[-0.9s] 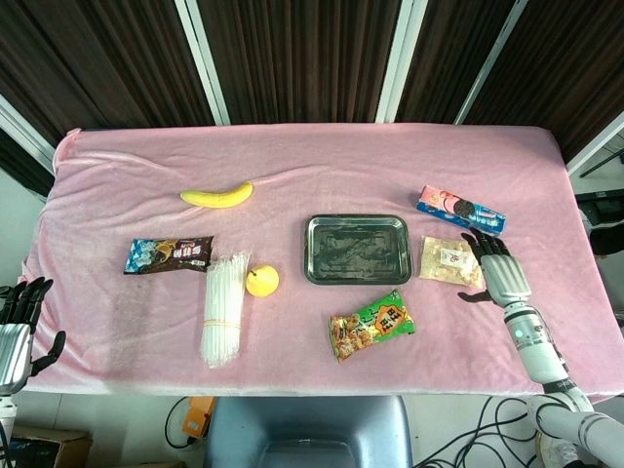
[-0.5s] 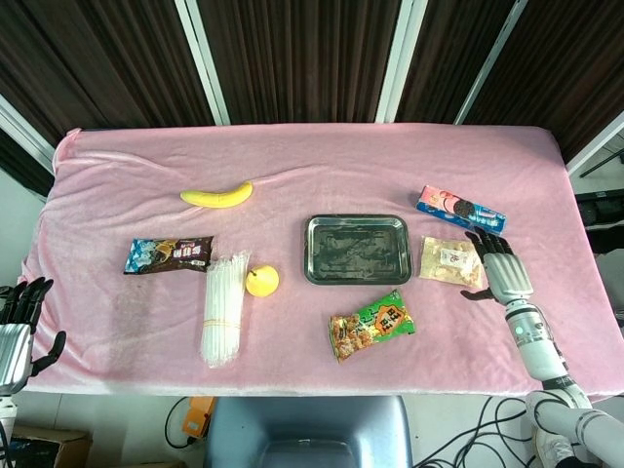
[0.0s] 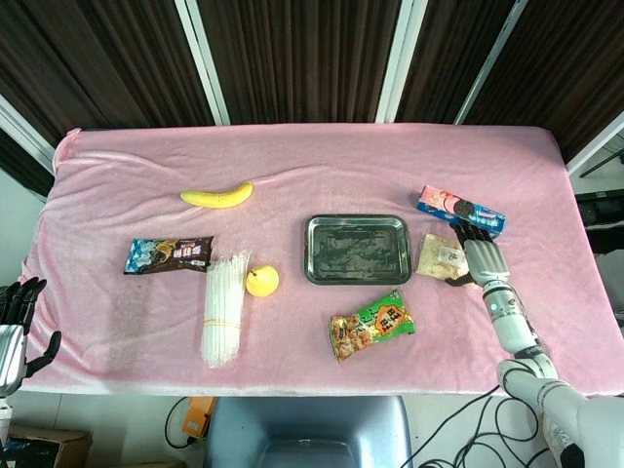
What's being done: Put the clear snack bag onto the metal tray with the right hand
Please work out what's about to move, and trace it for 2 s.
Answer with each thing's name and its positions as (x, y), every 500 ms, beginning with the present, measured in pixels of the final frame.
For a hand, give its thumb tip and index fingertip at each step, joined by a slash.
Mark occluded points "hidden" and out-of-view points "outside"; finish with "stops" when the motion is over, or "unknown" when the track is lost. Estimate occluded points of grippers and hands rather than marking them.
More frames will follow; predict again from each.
clear snack bag: (448, 261) (441, 262) (402, 247) (356, 257) (359, 257)
right hand: (446, 280)/(450, 224) (430, 269)/(443, 247) (402, 255)/(415, 223) (410, 267)/(413, 198) (486, 299)/(511, 235)

